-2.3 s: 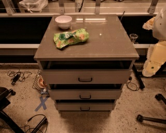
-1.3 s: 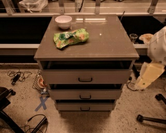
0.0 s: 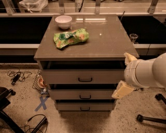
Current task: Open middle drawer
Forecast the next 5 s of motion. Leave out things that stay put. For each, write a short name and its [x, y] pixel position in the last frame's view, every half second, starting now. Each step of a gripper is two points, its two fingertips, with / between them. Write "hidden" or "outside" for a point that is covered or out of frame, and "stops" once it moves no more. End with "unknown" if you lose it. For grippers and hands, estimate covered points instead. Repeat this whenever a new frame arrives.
robot gripper: [125, 54]/[113, 97] [124, 63]/[116, 101] [124, 72]/[119, 106] [123, 78]/[121, 109] [122, 78]/[121, 110] [119, 80]/[121, 111] [113, 83]/[118, 113] [107, 87]/[112, 114] [103, 89]/[108, 115] [102, 87]/[106, 112] [102, 87]/[105, 108]

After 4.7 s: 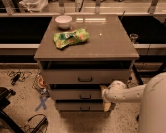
robot gripper: [102, 86]/[106, 111] [101, 87]/[105, 106] [101, 89]/[103, 102] [101, 90]/[102, 99] [101, 91]/[102, 99] [101, 91]/[102, 99] [101, 91]/[102, 99] [101, 91]/[102, 99] [101, 91]/[103, 102] [101, 90]/[104, 106] [102, 87]/[106, 111]

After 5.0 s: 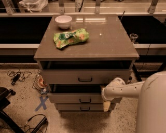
robot gripper: [102, 87]/[106, 111] [102, 91]/[104, 108] [103, 94]/[105, 108] [103, 94]/[105, 107] [103, 94]/[105, 107] [103, 94]/[105, 107] [103, 95]/[105, 107] [103, 95]/[105, 107] [103, 95]/[105, 107] [103, 95]/[105, 107] [103, 95]/[106, 113]

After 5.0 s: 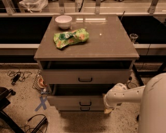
gray drawer with black handle: [85, 97] [85, 97] [85, 97] [85, 97] [85, 98] [85, 101] [86, 103] stops
robot gripper: [103, 95]/[106, 113] [105, 94]/[108, 119] [106, 93]/[110, 119] [106, 95]/[109, 118] [106, 96]/[109, 116] [107, 104]/[109, 113] [107, 108]/[110, 115] [108, 109]/[110, 117] stops

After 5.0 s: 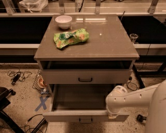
robot gripper: [108, 110]/[111, 118] [108, 109]/[112, 119] [109, 103]/[113, 126] [109, 98]/[114, 129] [109, 95]/[113, 123] [110, 95]/[113, 112] [112, 98]/[114, 102] [113, 103]/[114, 106] [109, 105]/[110, 109] [108, 107]/[109, 111] [107, 111]/[108, 115]

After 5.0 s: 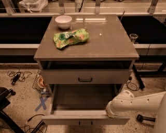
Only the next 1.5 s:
gray drawer with black handle: [86, 106] [86, 110] [86, 112] [86, 113]
robot gripper: [107, 111]/[108, 115] [106, 117]/[107, 121] [105, 120]/[106, 124] [105, 120]/[106, 124]

